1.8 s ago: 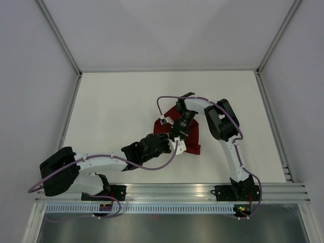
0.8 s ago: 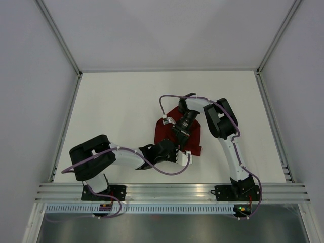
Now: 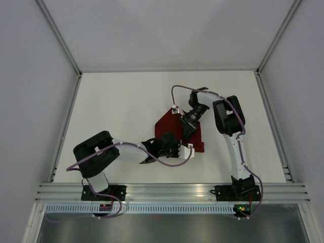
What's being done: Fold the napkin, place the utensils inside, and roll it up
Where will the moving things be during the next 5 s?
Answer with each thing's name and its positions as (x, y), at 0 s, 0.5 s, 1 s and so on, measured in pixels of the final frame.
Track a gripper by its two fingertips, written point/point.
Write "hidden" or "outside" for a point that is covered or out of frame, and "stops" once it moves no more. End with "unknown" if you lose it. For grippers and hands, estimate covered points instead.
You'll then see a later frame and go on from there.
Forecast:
dark red napkin: (179, 132) (179, 132) (179, 132) (178, 134) (174, 139) (173, 141) (173, 141) (171, 140) (169, 139) stops
robot's left gripper: (181, 148)/(181, 148) (180, 147)/(180, 147) (180, 147)/(180, 147) (180, 150)/(180, 150) (177, 154)/(177, 154) (176, 155)/(176, 155) (176, 155)/(176, 155) (175, 153)/(175, 154) (168, 131)/(170, 133) (146, 98)/(150, 100) (150, 107)/(155, 111)
robot's right gripper: (184, 140)/(185, 140) (192, 131)/(193, 130) (193, 131)/(194, 130) (196, 124)/(198, 122) (194, 137)/(195, 130) (184, 157)/(183, 148) (179, 159)/(179, 152) (178, 154)/(177, 152) (175, 153)/(174, 150) (175, 149)/(174, 147) (175, 148)/(175, 147)

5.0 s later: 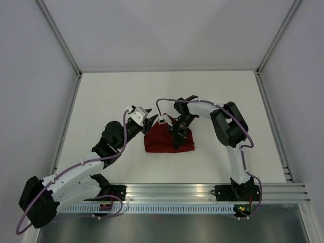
robot's left gripper: (152, 109)/(157, 113) (170, 139)/(172, 146) (171, 145)/(173, 152) (176, 146)/(177, 148) (179, 144)/(179, 145) (179, 143)/(179, 144) (178, 146)/(178, 147) (177, 146)/(177, 147) (173, 140)/(175, 144) (152, 111)/(158, 114) (144, 101)/(151, 105)
robot's right gripper: (175, 148)/(175, 147) (175, 148)/(175, 147) (175, 147)/(175, 147) (178, 147)/(179, 145) (191, 114)/(194, 110) (194, 133)/(196, 126) (184, 149)/(184, 139) (181, 146)/(181, 145) (179, 145)/(179, 145) (180, 143)/(180, 143) (179, 142)/(179, 142)

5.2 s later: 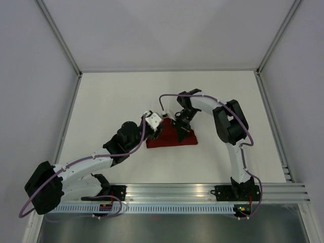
dark red napkin: (170, 135) (170, 135) (170, 135) (175, 133) (180, 132) (182, 133) (180, 140) (179, 141) (178, 141) stops
robot's left gripper: (159, 116)/(166, 123) (171, 140)/(174, 149) (173, 140)/(175, 147) (176, 141)/(177, 143) (185, 138)/(186, 140) (184, 139)/(184, 140) (182, 145)/(182, 146) (180, 147)/(181, 148) (179, 145)/(179, 146) (169, 123)/(171, 125) (152, 108)/(156, 111)
robot's right gripper: (179, 141)/(179, 141) (179, 141)/(179, 141) (179, 142)/(179, 141) (182, 142)/(183, 139) (198, 134)/(200, 132) (209, 128)/(212, 122) (190, 144)/(190, 134) (185, 151)/(185, 141) (184, 148)/(184, 146) (184, 147)/(184, 145) (184, 145)/(184, 144)

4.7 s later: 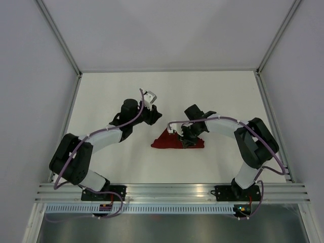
robot's left gripper: (159, 112)/(162, 114) (162, 117)/(167, 122) (175, 136)/(178, 144) (177, 139)/(180, 148) (179, 139)/(180, 143) (180, 138)/(181, 142) (180, 137)/(181, 140) (181, 138)/(182, 140) (182, 141)/(182, 143) (182, 141)/(182, 143) (179, 139)/(180, 142)
robot's right gripper: (184, 146)/(184, 144) (184, 144)/(184, 143) (184, 144)/(184, 143) (184, 144)/(184, 143) (184, 144)/(184, 143) (186, 142)/(187, 138) (202, 121)/(206, 116) (194, 139)/(196, 131) (185, 147)/(186, 138) (185, 142)/(185, 139) (184, 142)/(184, 139)

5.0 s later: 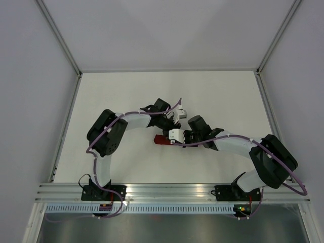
dark red napkin: (179, 140) (177, 138) (176, 134) (176, 134) (176, 134) (177, 134) stops
robot's left gripper: (178, 138)/(180, 142) (161, 119)/(164, 122) (141, 102)/(146, 104) (162, 120)/(168, 127) (177, 130)/(179, 139) (177, 131)/(179, 140) (178, 135)/(179, 137) stops
robot's right gripper: (184, 142)/(184, 139) (182, 141)/(182, 138) (181, 137)/(181, 134) (181, 136)/(181, 134) (181, 136)/(181, 134) (181, 136)/(181, 134) (182, 137)/(182, 134) (186, 129)/(189, 124) (197, 119)/(204, 110) (187, 146)/(190, 135) (185, 144)/(187, 134)

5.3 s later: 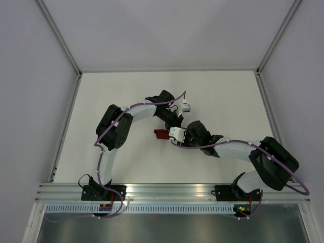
robot's left gripper: (180, 135)/(181, 137) (180, 137)/(180, 139) (179, 138)/(180, 140) (177, 134)/(178, 136) (159, 105)/(164, 108) (134, 99)/(142, 101) (156, 110)/(162, 118) (175, 124)/(177, 134) (179, 131)/(180, 141) (180, 131)/(181, 138) (180, 130)/(181, 135)
robot's right gripper: (185, 140)/(187, 134) (185, 140)/(188, 131) (185, 141)/(186, 136) (186, 139)/(186, 137) (186, 138)/(186, 136) (186, 137)/(186, 135) (186, 137)/(186, 135) (186, 137)/(186, 135) (186, 137)/(186, 135) (186, 136)/(186, 135) (190, 119)/(193, 115)

